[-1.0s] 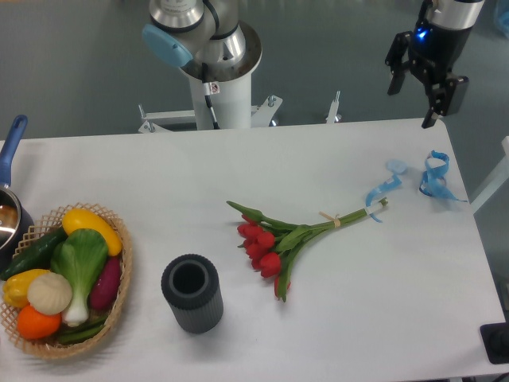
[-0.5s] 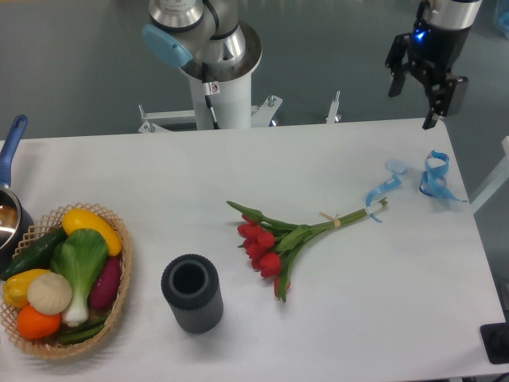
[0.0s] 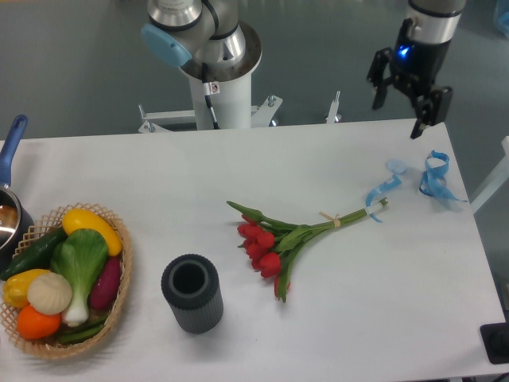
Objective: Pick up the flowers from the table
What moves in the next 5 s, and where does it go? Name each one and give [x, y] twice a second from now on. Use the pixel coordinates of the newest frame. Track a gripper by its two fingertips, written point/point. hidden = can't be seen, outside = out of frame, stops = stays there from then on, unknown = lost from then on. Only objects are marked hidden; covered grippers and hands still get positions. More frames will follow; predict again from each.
red tulip bouquet: [291, 237] [291, 237] [291, 237] [291, 237] [291, 237] [291, 237] [291, 238] [297, 240] [303, 242] [305, 236] [298, 220]
gripper: [416, 134]/[380, 108] [377, 179]/[340, 151] [362, 215]/[325, 189] [347, 231]/[317, 202] [330, 238]/[303, 208] [322, 244]/[297, 213] [318, 250]/[294, 222] [315, 246]/[300, 229] [314, 244]/[305, 233] [334, 240]/[323, 230] [323, 229]/[306, 219]

